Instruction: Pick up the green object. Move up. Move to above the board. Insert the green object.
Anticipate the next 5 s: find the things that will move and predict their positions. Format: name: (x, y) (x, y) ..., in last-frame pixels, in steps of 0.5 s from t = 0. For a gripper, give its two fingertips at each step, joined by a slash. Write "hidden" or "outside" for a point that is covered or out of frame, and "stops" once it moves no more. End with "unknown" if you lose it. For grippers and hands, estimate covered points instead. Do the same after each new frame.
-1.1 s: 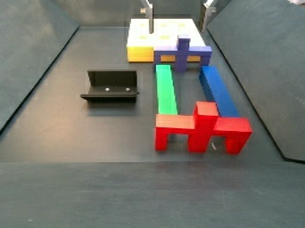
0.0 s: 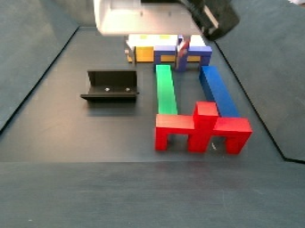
green bar block: (166, 93) (166, 93) (166, 93) (166, 93) (166, 93) (165, 93) (165, 93) (165, 88) (166, 76) hidden hidden
gripper: (135, 65)/(174, 65) (140, 85)/(175, 84) (146, 91)/(180, 90) (147, 92)/(181, 91) (156, 92)/(172, 92) (155, 92)/(171, 92) (155, 92)/(171, 92) (155, 91)/(171, 91) (156, 53)/(175, 53) outside outside

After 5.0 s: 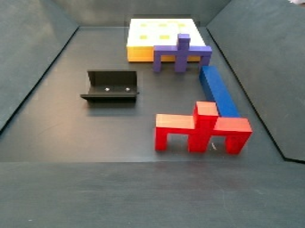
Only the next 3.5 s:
green bar block: hidden hidden hidden hidden (177, 2) (176, 12) (176, 23) (176, 26)
gripper: outside outside outside outside outside (167, 9)/(179, 8) (168, 21)/(179, 20) (168, 24)/(179, 23)

